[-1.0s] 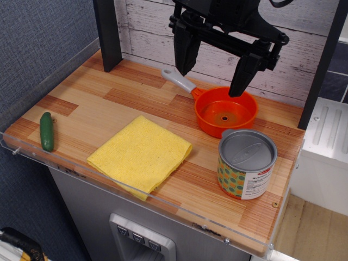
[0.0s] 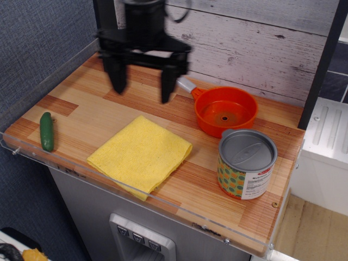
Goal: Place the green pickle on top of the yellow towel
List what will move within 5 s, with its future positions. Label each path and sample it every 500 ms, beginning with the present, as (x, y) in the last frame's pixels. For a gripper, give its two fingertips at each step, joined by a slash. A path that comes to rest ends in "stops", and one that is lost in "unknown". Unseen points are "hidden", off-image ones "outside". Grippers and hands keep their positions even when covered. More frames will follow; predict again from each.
green pickle: (47, 132) (47, 132) (47, 132) (47, 132) (47, 132) (46, 132) (43, 136) (56, 122) (94, 117) (127, 126) (137, 141)
black robot gripper: (120, 93)/(165, 103) (55, 103)/(98, 106) (19, 114)/(61, 117) (22, 125)/(63, 127) (25, 140)/(65, 140) (30, 142)/(59, 140) (33, 143)/(53, 142) (46, 129)/(66, 129) (83, 122)/(102, 125) (117, 131)/(135, 135) (127, 146)/(145, 151)

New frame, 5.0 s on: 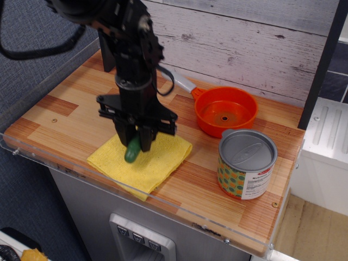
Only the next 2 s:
green pickle: (137, 141) (134, 155) stops
black robot gripper: (127, 146)/(145, 151) (115, 156)/(145, 163) (109, 145)/(148, 156) (102, 129)/(142, 141) (81, 99)/(119, 110)

